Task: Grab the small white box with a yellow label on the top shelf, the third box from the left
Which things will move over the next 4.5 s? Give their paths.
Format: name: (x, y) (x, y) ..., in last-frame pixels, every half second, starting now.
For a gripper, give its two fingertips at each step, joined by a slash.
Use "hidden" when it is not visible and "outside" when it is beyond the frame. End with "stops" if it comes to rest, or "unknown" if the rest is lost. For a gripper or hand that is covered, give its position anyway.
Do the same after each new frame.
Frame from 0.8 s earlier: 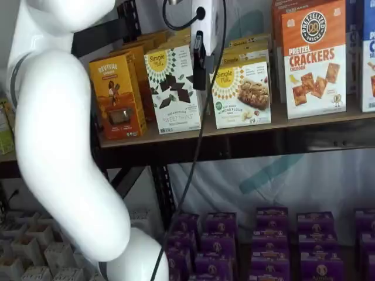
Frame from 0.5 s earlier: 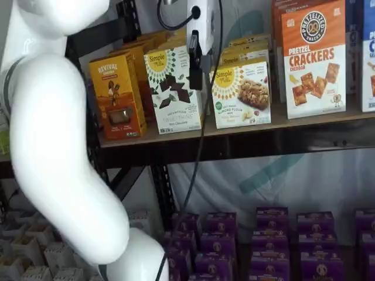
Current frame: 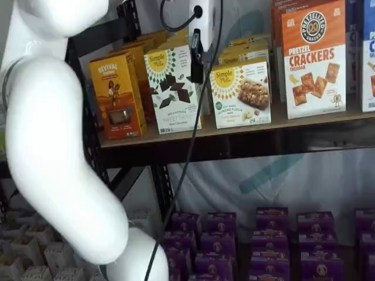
gripper: (197, 81)/(205, 62) (211, 80)/(217, 59) (223, 85)/(228, 67) (228, 93)/(232, 77) (229, 96)/(233, 80) (230, 95)/(233, 83) (230, 95)/(233, 84) (231, 94)/(233, 86) (230, 94)/(232, 88) (221, 95)/(224, 89)

